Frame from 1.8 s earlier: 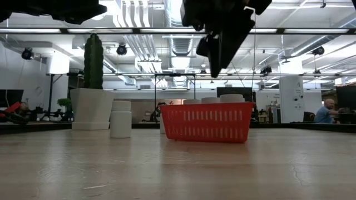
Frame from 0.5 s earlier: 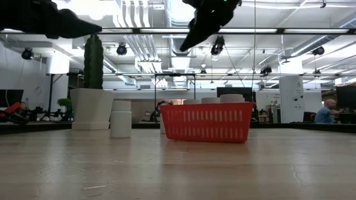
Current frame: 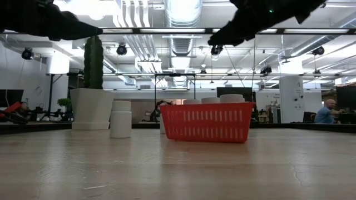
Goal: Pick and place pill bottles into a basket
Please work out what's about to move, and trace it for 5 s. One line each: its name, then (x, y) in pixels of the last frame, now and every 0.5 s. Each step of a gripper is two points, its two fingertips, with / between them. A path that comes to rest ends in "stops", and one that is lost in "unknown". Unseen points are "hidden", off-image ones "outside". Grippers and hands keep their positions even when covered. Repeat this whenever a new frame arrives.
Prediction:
robot's left gripper: (103, 29)/(97, 28) (107, 31)/(103, 30) (120, 38)/(117, 38) (143, 43)/(139, 41) (167, 71)/(161, 68) (177, 77)/(171, 74) (175, 81)/(168, 79) (172, 91)/(165, 89) (171, 105)/(163, 105) (175, 105)/(168, 105) (176, 107)/(168, 107)
robot's right gripper: (210, 40)/(208, 43) (229, 43)/(225, 45) (237, 47)/(236, 48) (239, 51)/(239, 51) (242, 60)/(242, 60) (244, 66)/(244, 66) (246, 70)/(246, 70) (246, 70)/(246, 70) (248, 74)/(248, 74) stops

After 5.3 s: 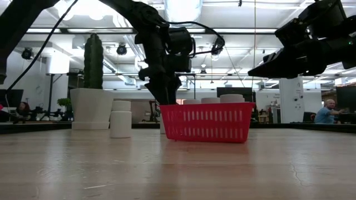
white pill bottle: (169, 119) (169, 119) (169, 119) (168, 118) (164, 112) (176, 66) (193, 43) (198, 62) (202, 71) (202, 83) (204, 95)
robot's left gripper: (174, 108)/(167, 108) (175, 108)/(169, 108) (173, 112)/(167, 113) (172, 113)/(167, 114) (169, 106)/(165, 105) (180, 63)/(176, 59) (198, 40)/(189, 33) (206, 57)/(197, 52) (205, 64)/(196, 60) (207, 73)/(197, 69) (208, 84)/(199, 81)

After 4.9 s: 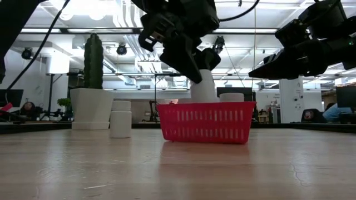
white pill bottle: (204, 94) (204, 98) (204, 102) (206, 103) (207, 105) (207, 109) (206, 110) (206, 115) (206, 118) stops
robot's left gripper: (208, 84)/(199, 81) (209, 85)/(200, 82) (210, 86)/(200, 83) (210, 93)/(200, 90) (215, 89)/(206, 87) (212, 99)/(202, 96) (211, 99)/(202, 96) (213, 98)/(199, 94) (215, 96)/(199, 91) (212, 63)/(198, 53) (169, 74)/(157, 71)

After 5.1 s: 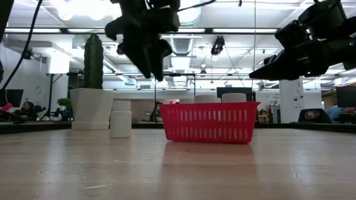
white pill bottle: (121, 119) (121, 119) (121, 119) (121, 119) (121, 119) (121, 119) (121, 119) (121, 119) (121, 119) (128, 107) (140, 86)
robot's left gripper: (161, 79)/(150, 77) (145, 81)/(133, 79) (132, 94)/(120, 93) (129, 105)/(116, 104) (132, 107)/(119, 107) (130, 113)/(117, 114) (133, 97)/(121, 97) (132, 103)/(120, 103) (131, 105)/(120, 106) (126, 109)/(118, 110) (132, 93)/(126, 92)

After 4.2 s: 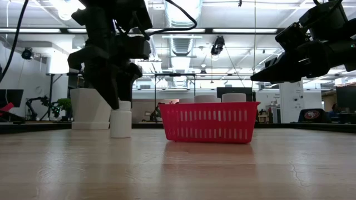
white pill bottle: (121, 119) (133, 99) (144, 78) (156, 57) (168, 64) (174, 71) (177, 75) (177, 84) (174, 94) (177, 110) (180, 117)
robot's left gripper: (131, 106)/(119, 107) (126, 110)/(120, 111) (141, 74)/(134, 71) (158, 51)/(150, 46) (172, 54)/(163, 50) (174, 63)/(166, 59) (177, 64)/(169, 60) (179, 77)/(170, 74) (176, 88)/(167, 86) (177, 90)/(162, 86) (191, 68)/(179, 64)
robot's right gripper: (251, 79)/(251, 79) (250, 79)/(250, 79) (250, 78)/(250, 78) (250, 78)/(250, 78) (250, 77)/(250, 77) (253, 67)/(253, 67) (256, 64)/(256, 64) (257, 65)/(257, 65) (257, 65)/(257, 65) (257, 67)/(257, 67) (257, 63)/(257, 63)

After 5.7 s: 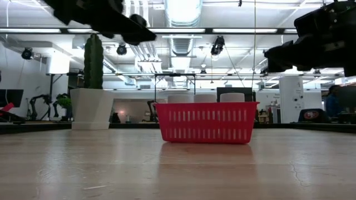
robot's left gripper: (155, 35)/(142, 29) (116, 43)/(104, 37) (101, 41)/(88, 35) (90, 45)/(76, 38) (87, 52)/(75, 47) (88, 59)/(75, 53) (87, 59)/(75, 54) (88, 57)/(76, 51) (88, 58)/(76, 51) (83, 54)/(83, 54) (83, 53)/(83, 53)
robot's right gripper: (264, 55)/(264, 55) (258, 53)/(258, 53) (258, 45)/(258, 45) (261, 40)/(261, 40) (265, 50)/(265, 50) (269, 41)/(269, 41) (280, 33)/(280, 33) (282, 36)/(282, 36) (292, 36)/(292, 36) (291, 40)/(291, 40) (291, 40)/(291, 40)

